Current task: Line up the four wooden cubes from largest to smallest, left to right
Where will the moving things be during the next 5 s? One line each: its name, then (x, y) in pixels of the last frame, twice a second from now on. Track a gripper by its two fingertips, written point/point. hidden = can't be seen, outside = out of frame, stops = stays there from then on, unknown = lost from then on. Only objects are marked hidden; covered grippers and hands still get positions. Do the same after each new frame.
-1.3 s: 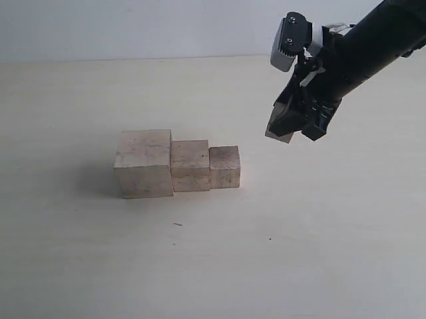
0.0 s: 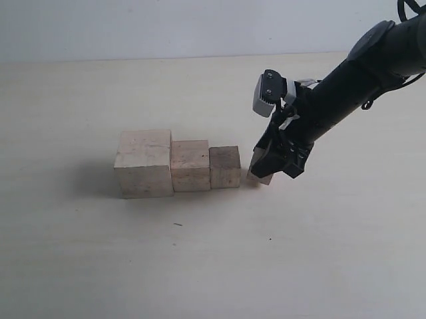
smallest wooden cube: (262, 167) (259, 167) (258, 167) (258, 167) (258, 167) (250, 169) (245, 171) stops
robot's right gripper: (255, 174)/(257, 154) (249, 170)/(254, 147) (258, 158)/(265, 134) (288, 156)/(302, 134) (281, 165)/(296, 145) (261, 166)/(275, 146) (273, 124)/(287, 109) outside outside outside outside

